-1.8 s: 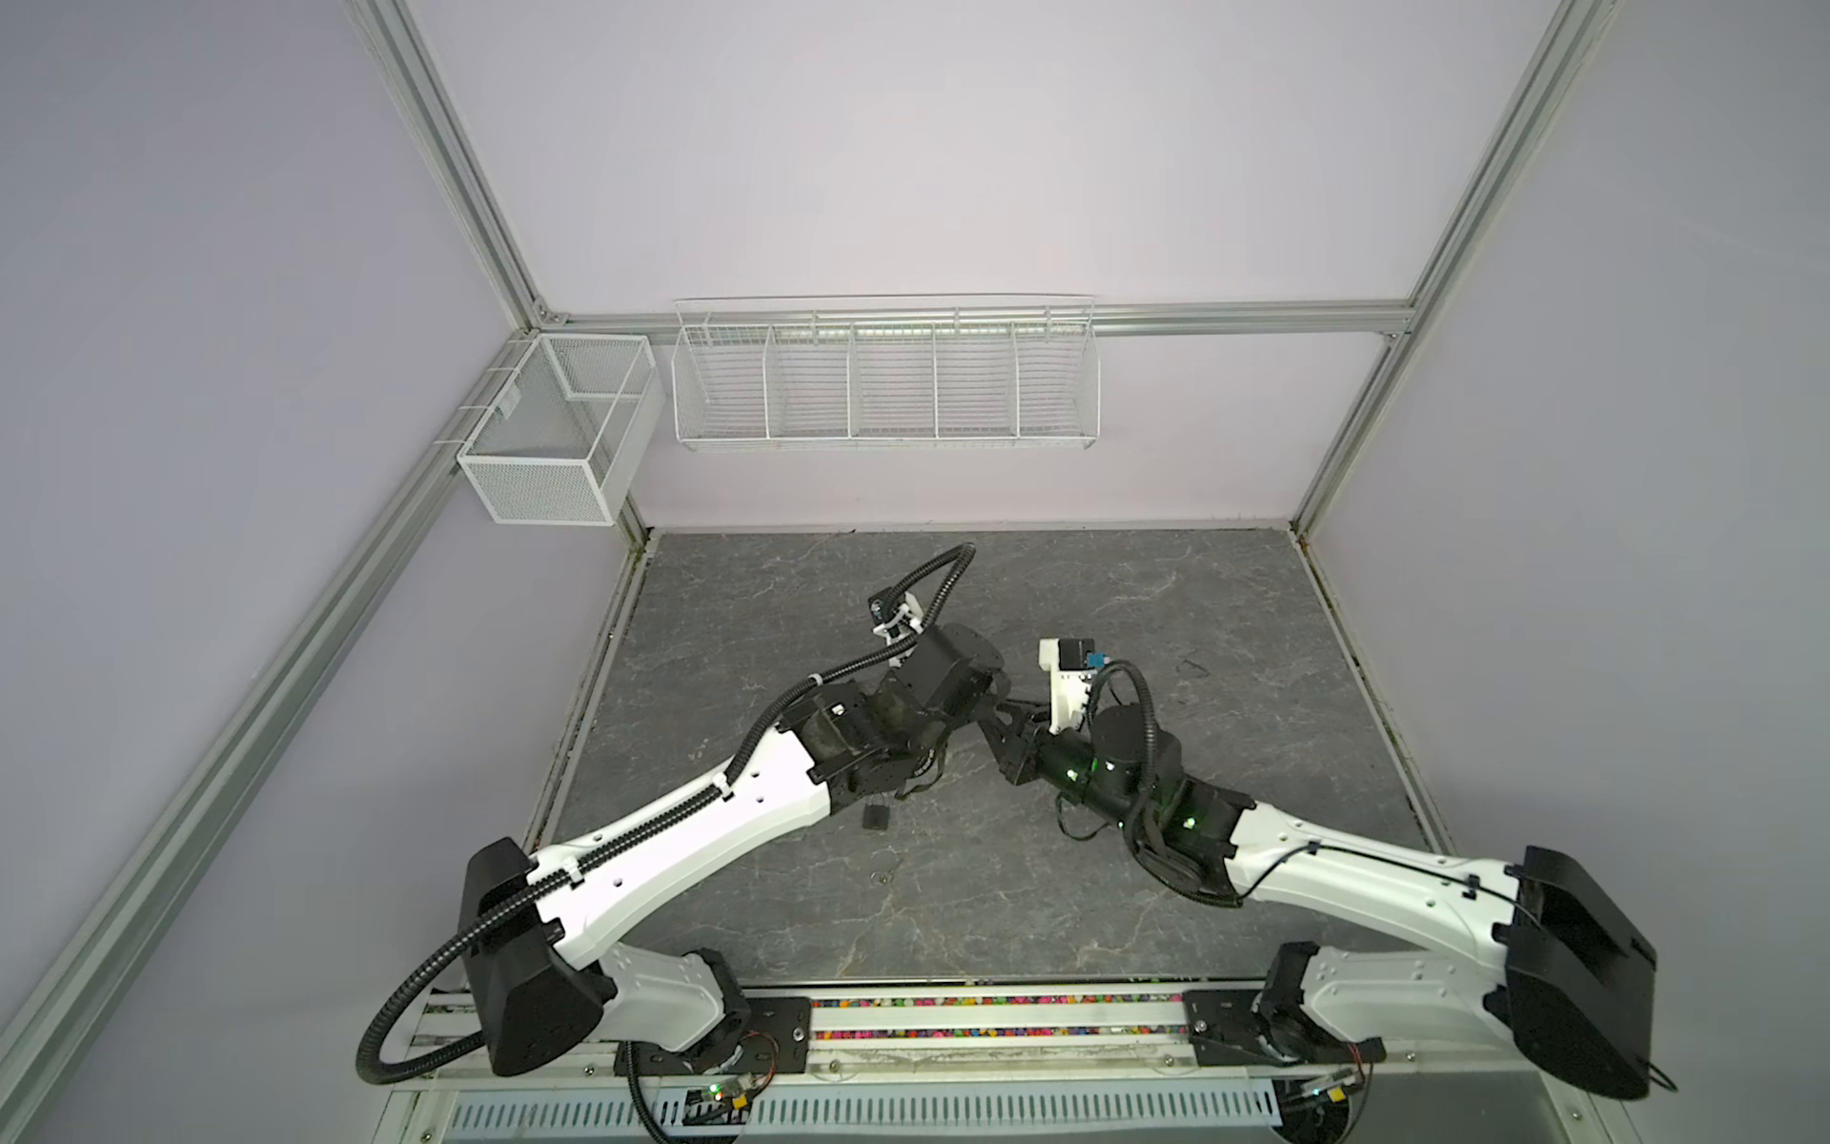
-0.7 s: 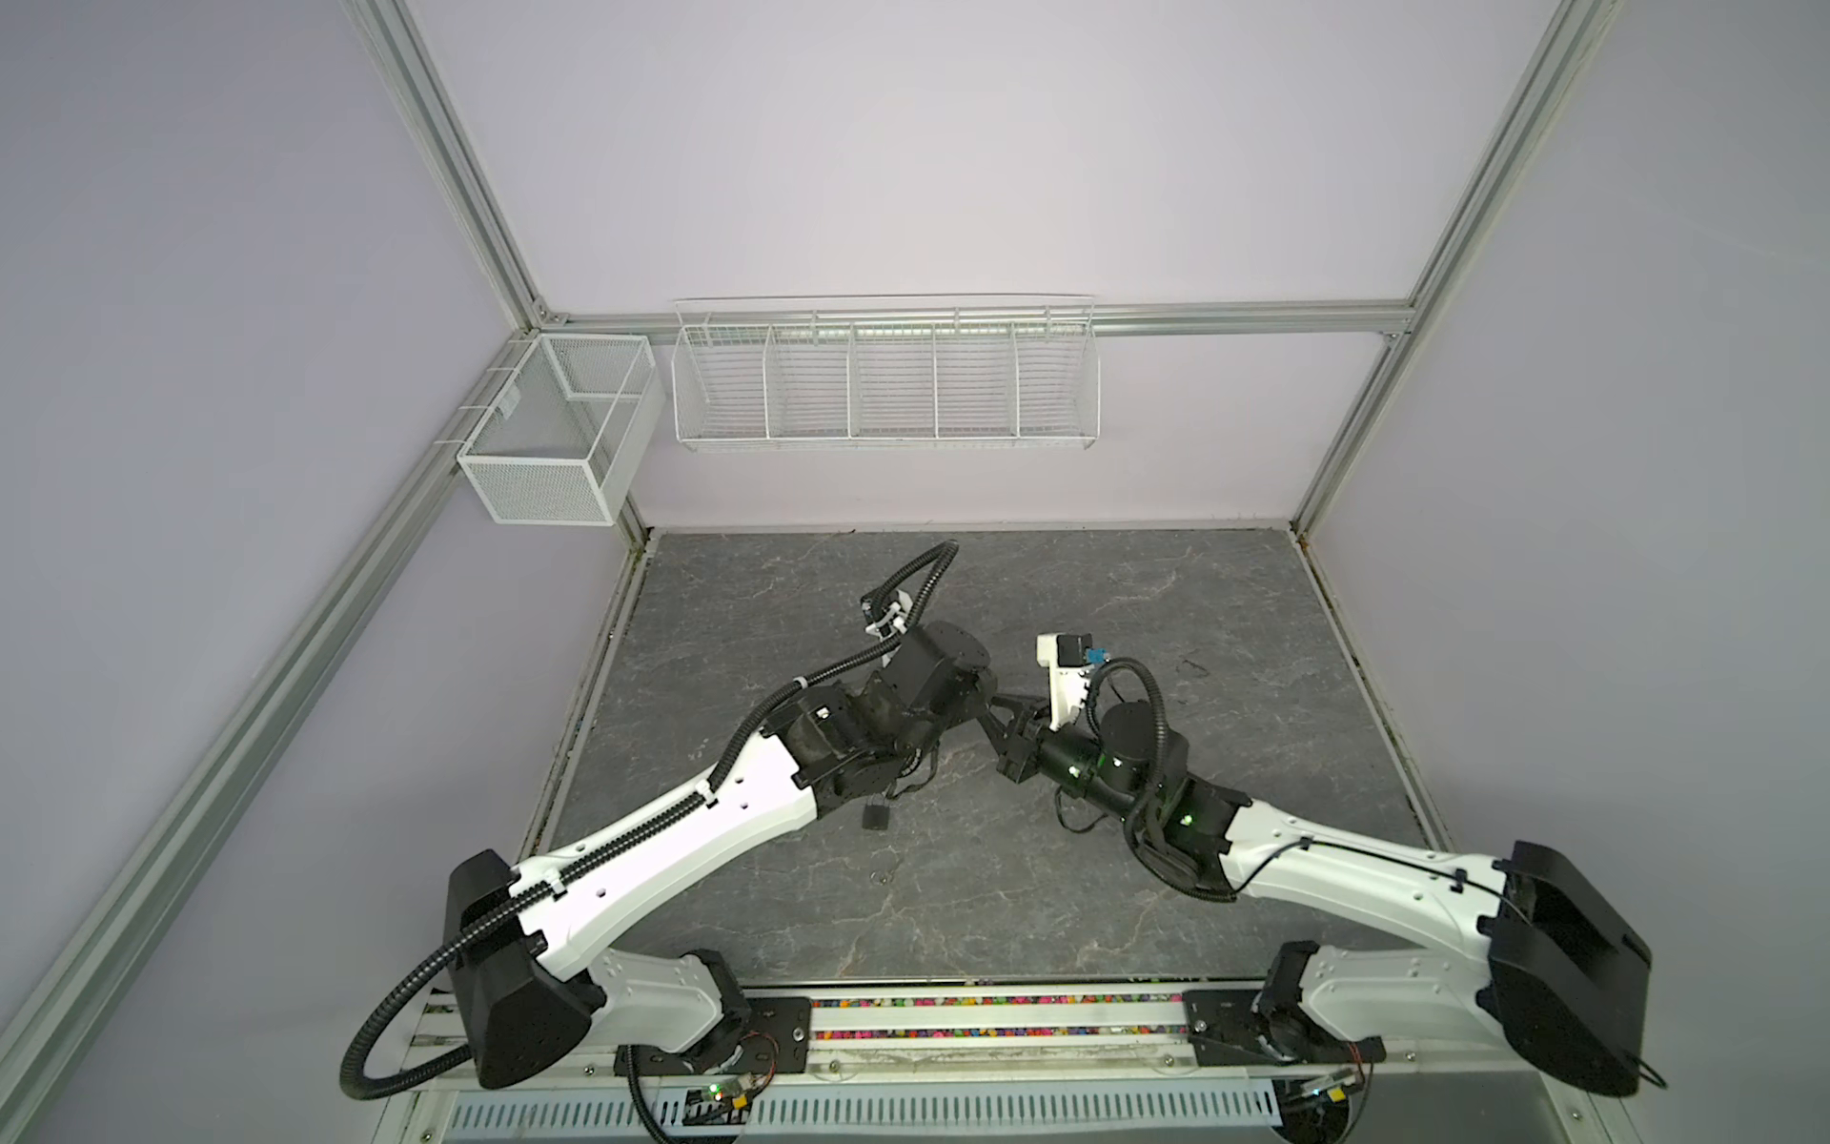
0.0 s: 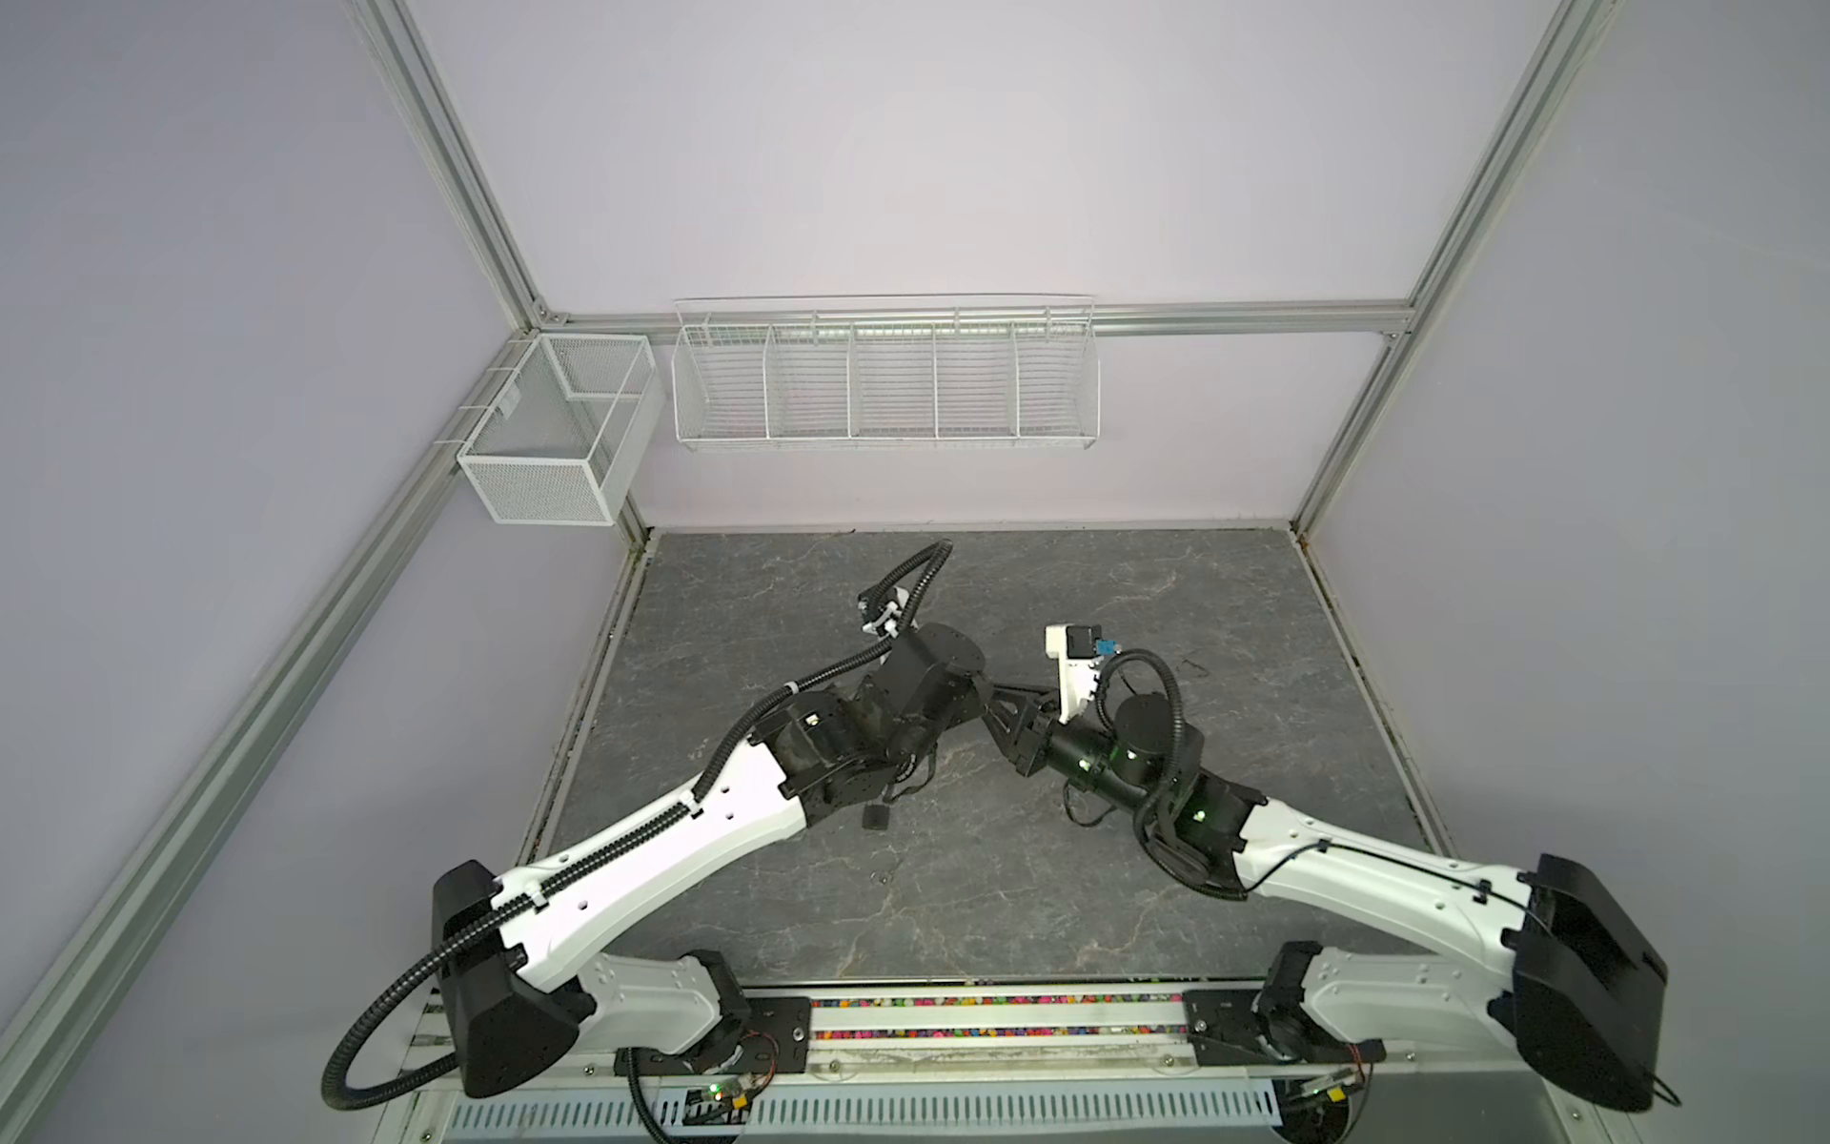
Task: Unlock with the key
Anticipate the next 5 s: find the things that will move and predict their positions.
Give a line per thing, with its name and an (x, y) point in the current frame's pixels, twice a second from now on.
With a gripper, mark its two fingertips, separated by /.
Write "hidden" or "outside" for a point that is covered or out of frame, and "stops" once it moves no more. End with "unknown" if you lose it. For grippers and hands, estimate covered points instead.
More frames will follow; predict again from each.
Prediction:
small black padlock: hidden hidden hidden hidden hidden (953, 635) (954, 640) (945, 662) (939, 708) (962, 719) (966, 721)
robot's left gripper: (948, 672)/(970, 662) (951, 669)/(973, 659) (949, 670)/(970, 660) (944, 669)/(965, 659) (945, 666)/(964, 656) (952, 645)/(969, 634) (950, 657)/(968, 648) (933, 673)/(955, 666) (922, 723)/(943, 729) (948, 713)/(967, 726) (950, 717)/(969, 730)
robot's right gripper: (969, 691)/(980, 688) (963, 693)/(971, 690) (965, 688)/(968, 687) (958, 691)/(960, 690) (958, 686)/(959, 686) (963, 666)/(963, 666) (962, 682)/(964, 682) (978, 712)/(1001, 707) (996, 697)/(1055, 678) (959, 706)/(1023, 675) (964, 695)/(1028, 663)

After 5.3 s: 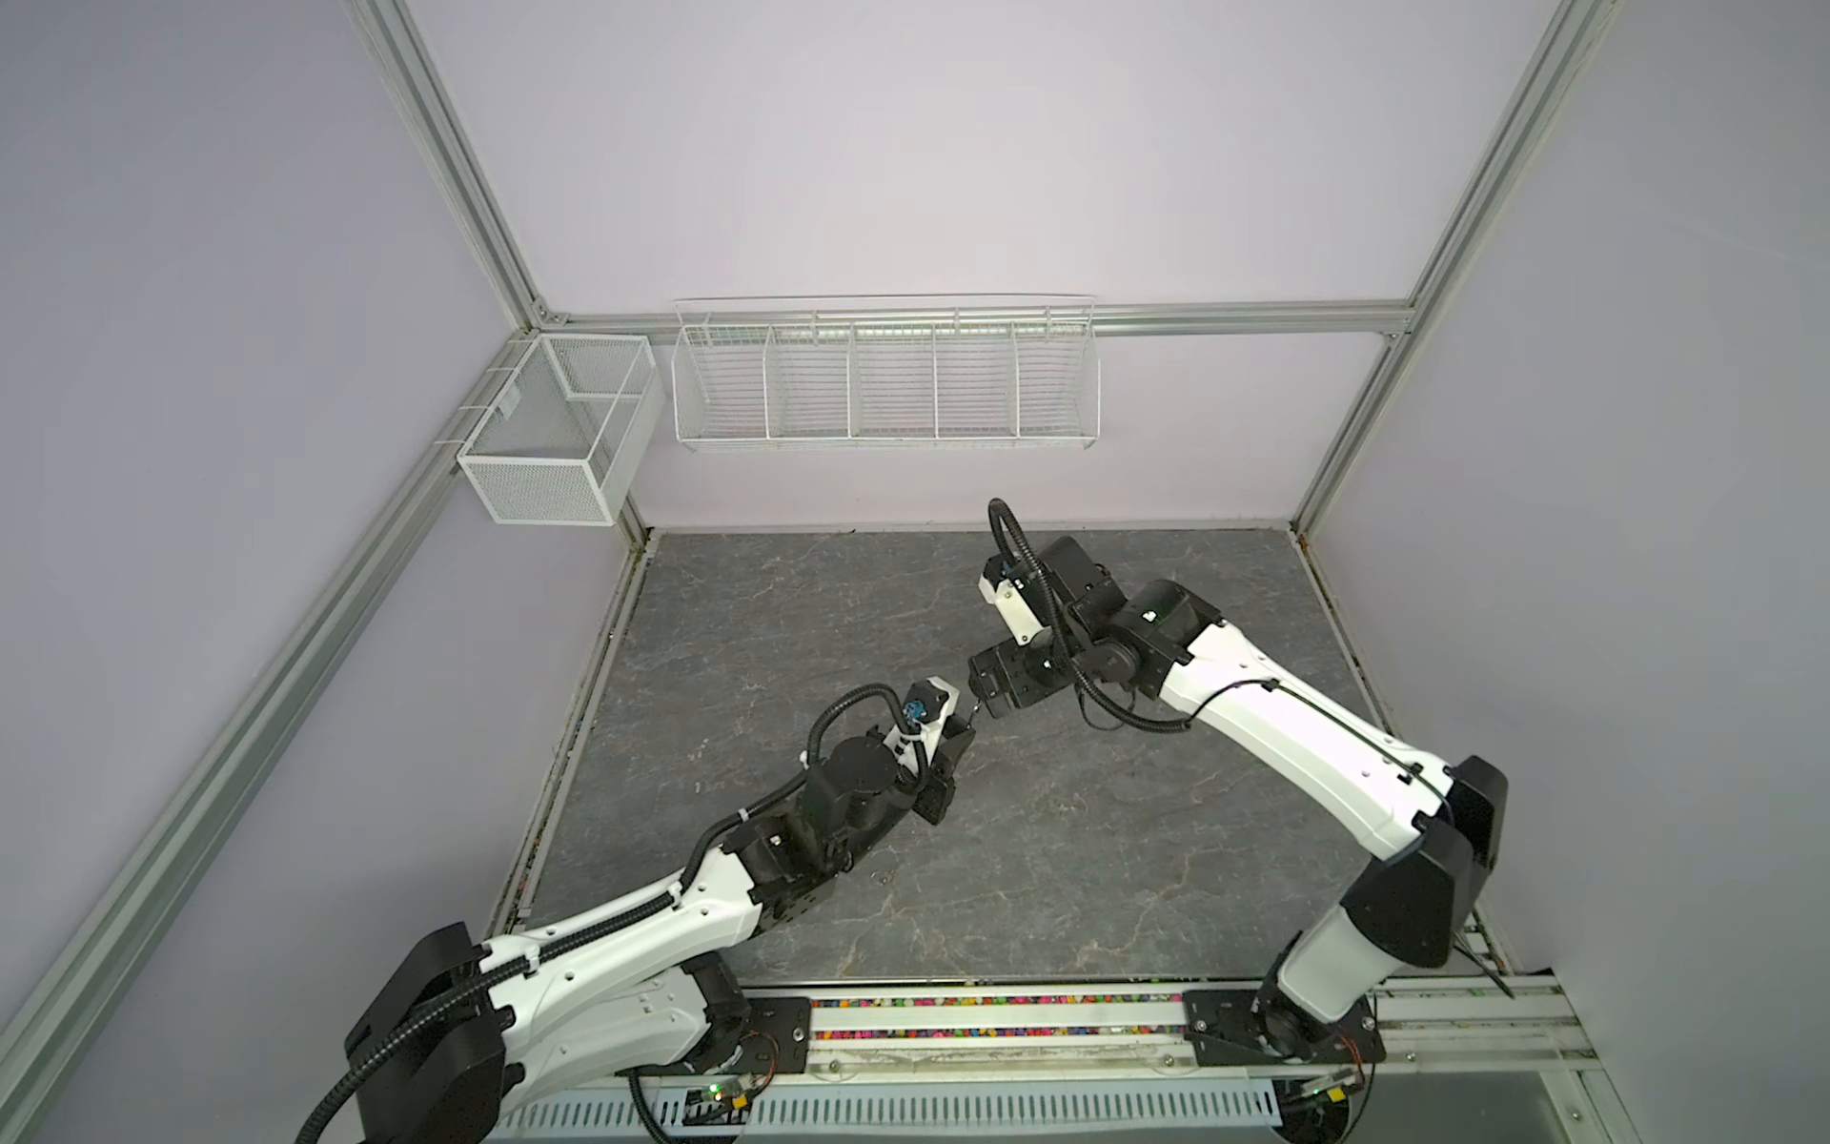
robot's left gripper: (949, 719)/(969, 732) (946, 716)/(965, 729) (932, 717)/(952, 726) (925, 713)/(945, 715) (937, 718)/(956, 717) (939, 715)/(957, 714) (917, 716)/(961, 712) (831, 694)/(879, 678) (769, 724)/(816, 703) (736, 747)/(783, 722) (708, 761)/(758, 735)
robot's right gripper: (974, 686)/(1037, 654) (982, 692)/(1044, 659) (1017, 705)/(1080, 677) (1048, 752)/(1112, 736) (1063, 755)/(1125, 742) (1068, 753)/(1131, 738) (1051, 758)/(1114, 742) (956, 806)/(1022, 778) (889, 846)/(956, 818) (873, 862)/(938, 833) (877, 879)/(940, 847)

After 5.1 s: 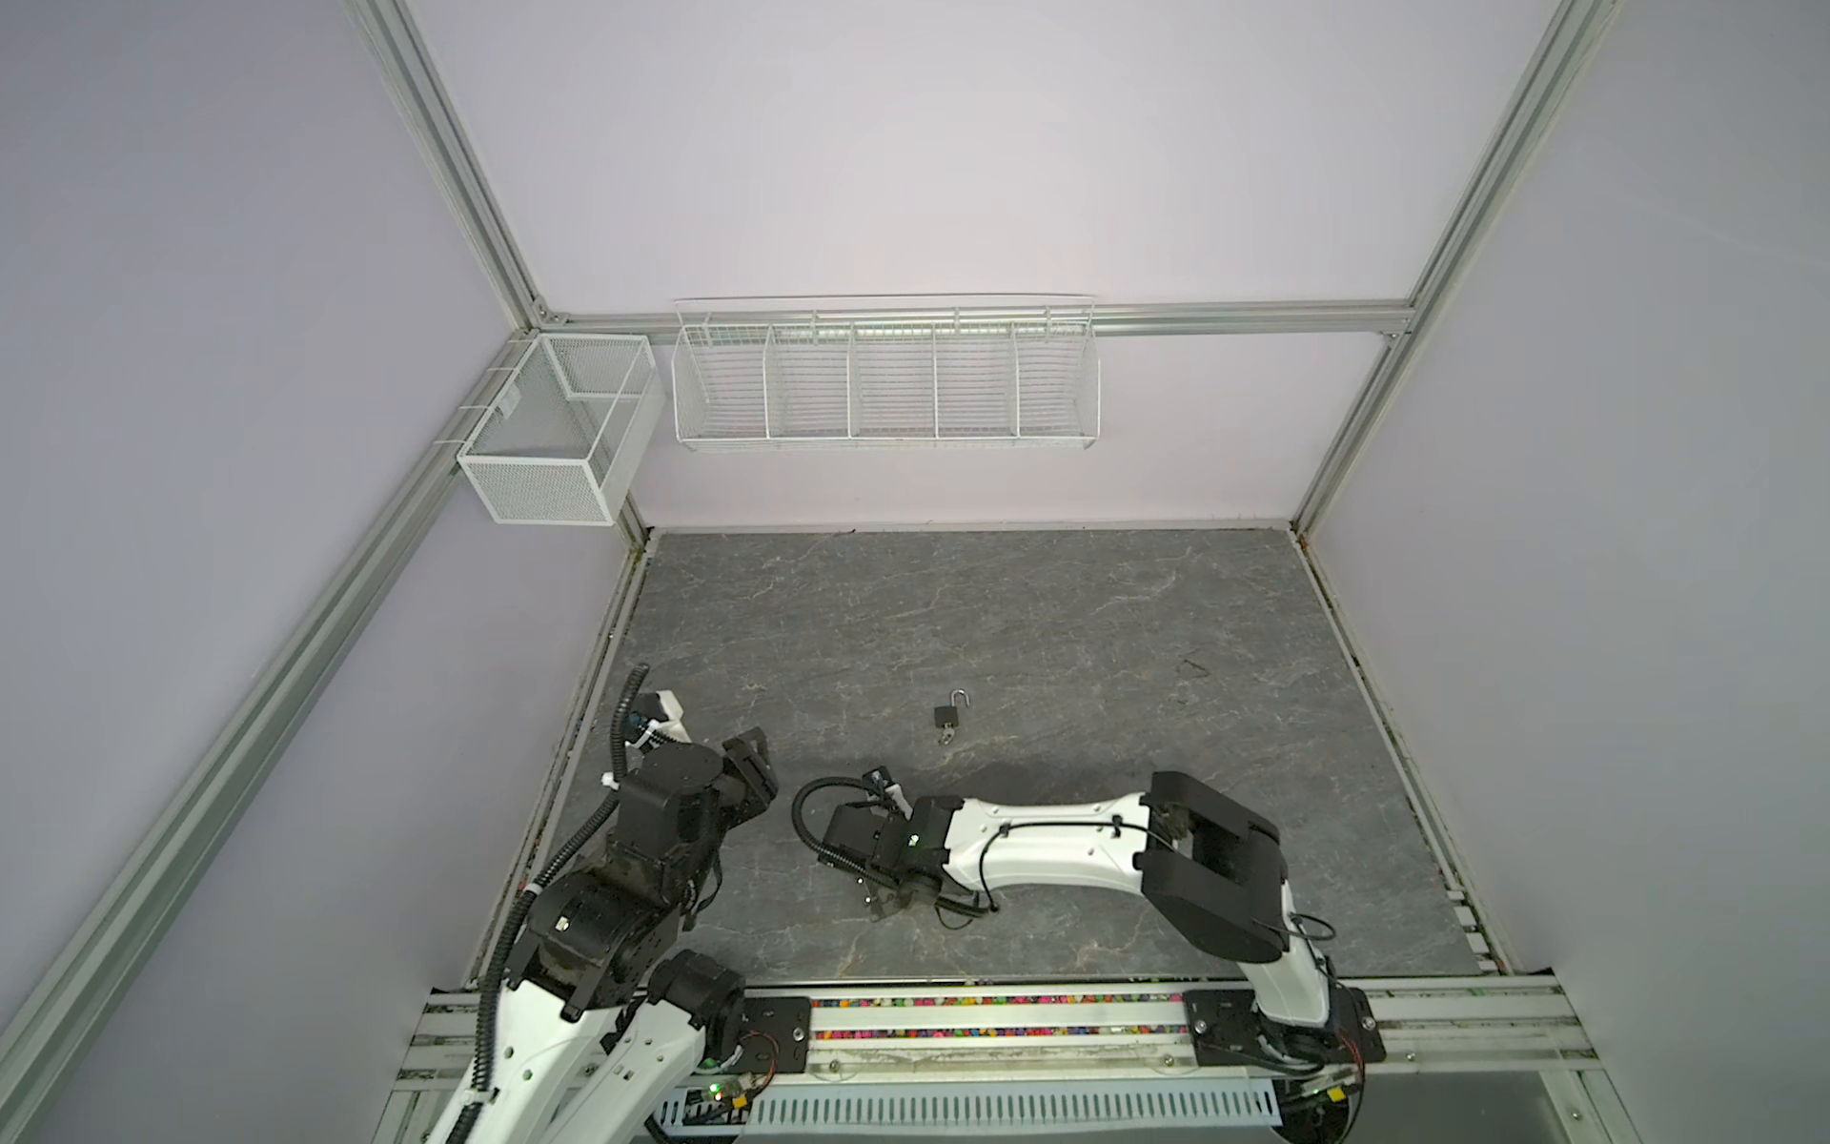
robot's left gripper: (710, 761)/(760, 735) (741, 756)/(788, 733) (745, 754)/(791, 731) (742, 754)/(789, 731) (742, 761)/(789, 737) (743, 761)/(789, 737) (746, 761)/(792, 737) (749, 760)/(794, 735) (749, 760)/(793, 734) (810, 737)/(845, 719) (864, 727)/(891, 712)
robot's right gripper: (879, 882)/(942, 849) (932, 891)/(996, 854) (900, 898)/(947, 851) (919, 892)/(941, 851) (912, 895)/(927, 860) (909, 895)/(919, 867) (913, 886)/(918, 872) (917, 876)/(919, 873) (932, 859)/(933, 856) (940, 802)/(943, 800) (958, 755)/(960, 752)

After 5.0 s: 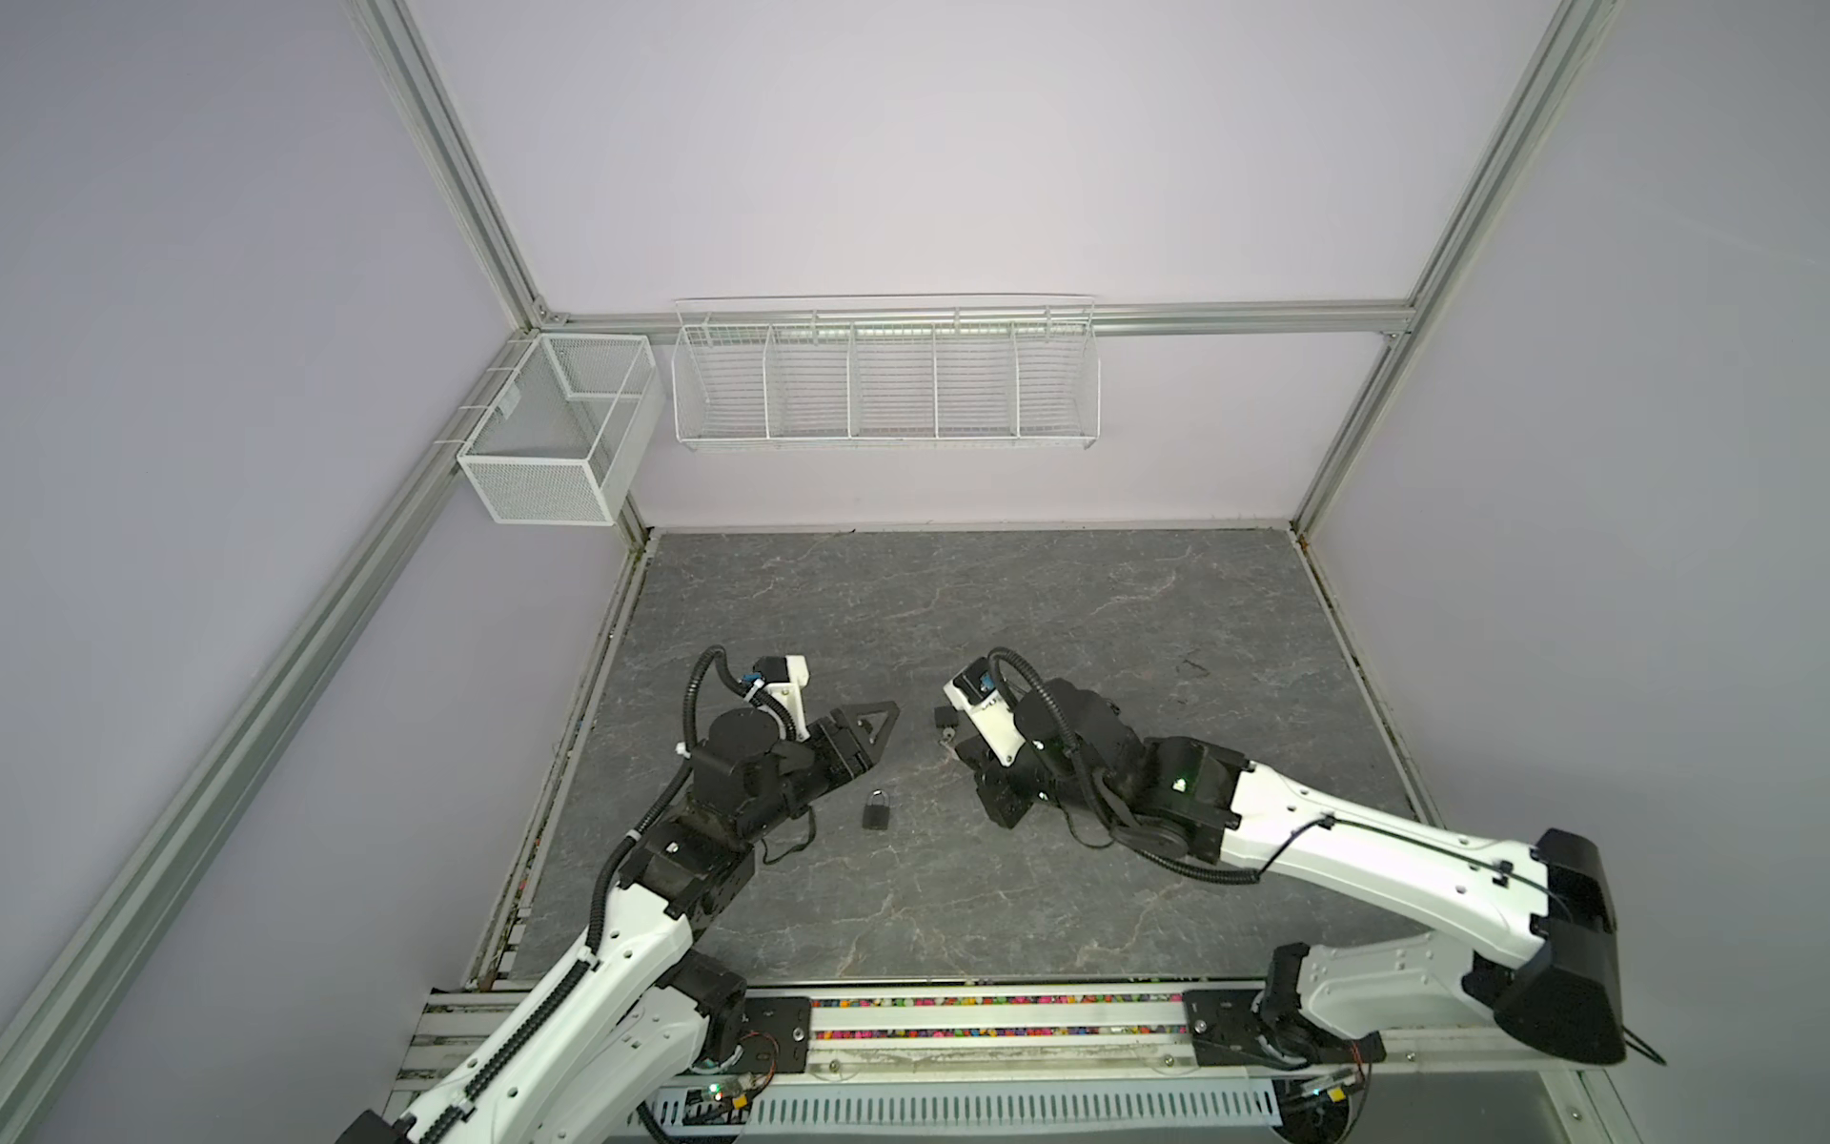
small silver key: (949, 749) (937, 728) (928, 715) (924, 709) (928, 695) (950, 662) (964, 666) (966, 666) (965, 666) (962, 667) (958, 680)
robot's left gripper: (869, 725)/(895, 709) (910, 715)/(923, 695) (921, 704)/(927, 691) (922, 698)/(923, 696) (915, 668)/(917, 667) (948, 648)/(950, 649) (962, 645)/(964, 647) (965, 645)/(967, 647) (965, 646)/(967, 648) (963, 645)/(965, 647) (926, 632)/(954, 651)
robot's right gripper: (958, 752)/(960, 750) (942, 734)/(945, 731) (928, 719)/(930, 717) (925, 719)/(927, 717) (944, 731)/(983, 693) (989, 708)/(1006, 696) (962, 697)/(968, 686) stops

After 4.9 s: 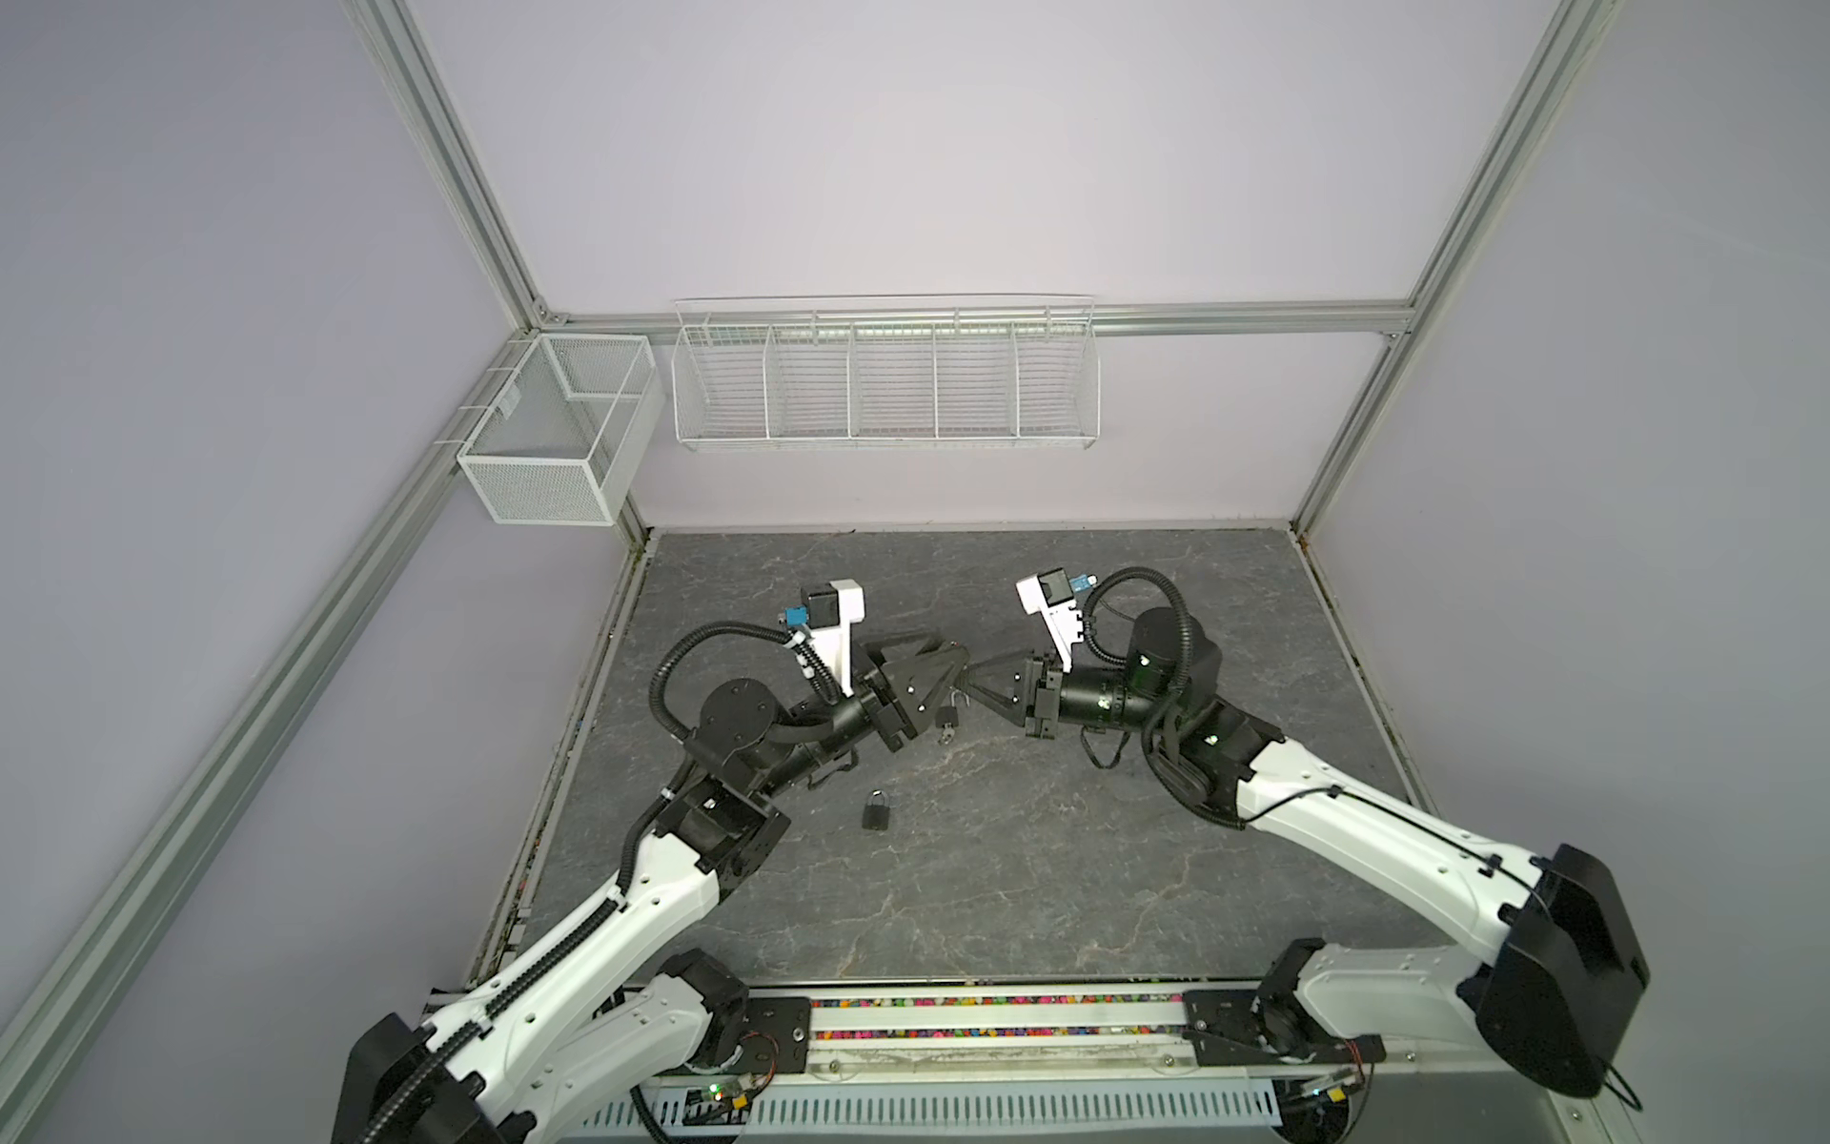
small silver key: (955, 669) (972, 724) (975, 764) (978, 773) (977, 777) (975, 781) (975, 781) (972, 781) (972, 781) (975, 781) (972, 796)
robot's left gripper: (940, 633)/(963, 653) (852, 687)/(897, 682) (841, 781)/(891, 775) (860, 814)/(906, 814) (863, 816)/(902, 816) (862, 823)/(897, 823) (867, 813)/(899, 813) (868, 815)/(897, 815) (870, 815)/(894, 815) (869, 817)/(891, 817) (884, 769)/(906, 764)
robot's right gripper: (953, 679)/(954, 678) (976, 747)/(977, 746) (979, 789)/(981, 788) (982, 797)/(984, 796) (982, 799)/(984, 799) stops

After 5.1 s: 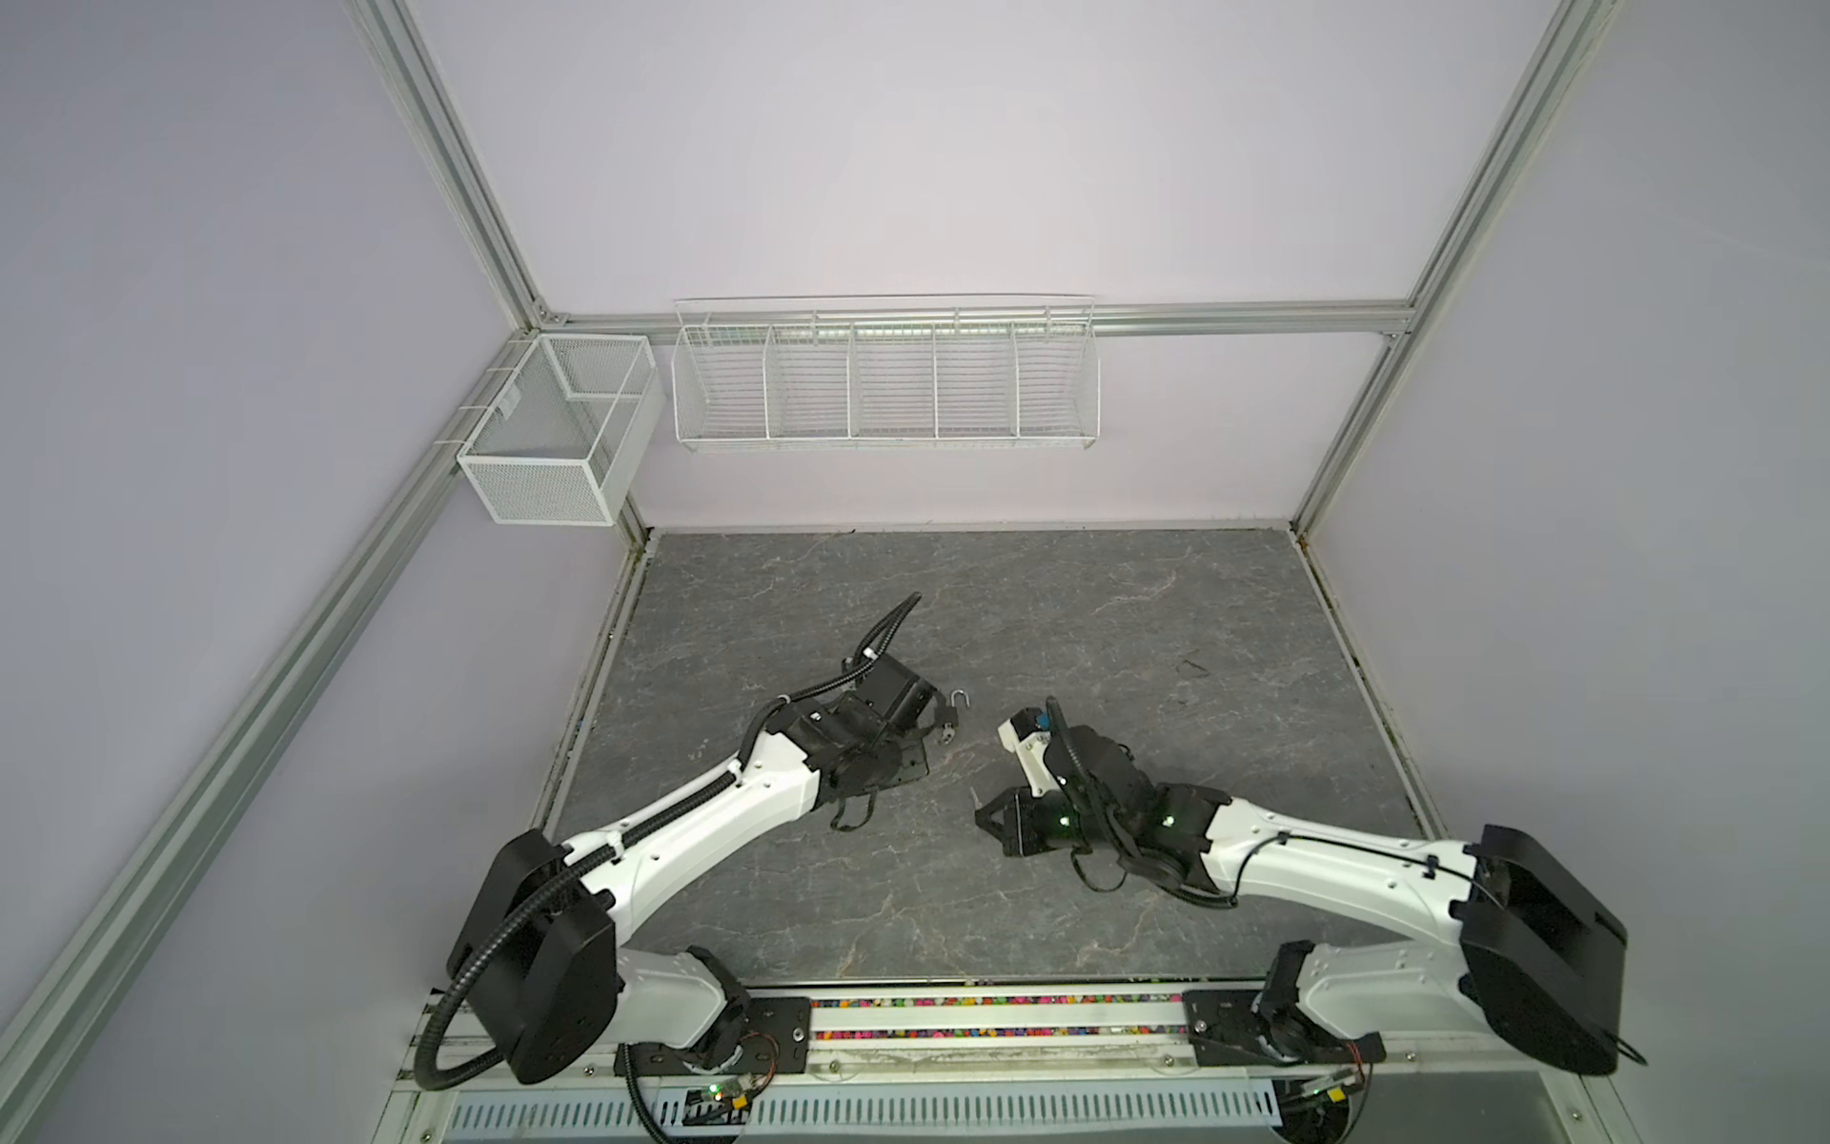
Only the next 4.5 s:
small silver key: (972, 798) (938, 792) (932, 778) (929, 766) (926, 764) hidden hidden hidden hidden hidden
robot's left gripper: (886, 764)/(908, 757) (914, 738)/(937, 731) (909, 736)/(931, 730) (904, 738)/(927, 732) (904, 736)/(928, 730) (907, 734)/(931, 728) (906, 732)/(930, 727) (906, 729)/(930, 726) (899, 724)/(924, 719) (893, 712)/(916, 704)
robot's right gripper: (976, 818)/(978, 818) (935, 811)/(937, 811) (929, 794)/(931, 793) (924, 783)/(927, 782) (921, 780)/(924, 780) (923, 776)/(926, 775) stops

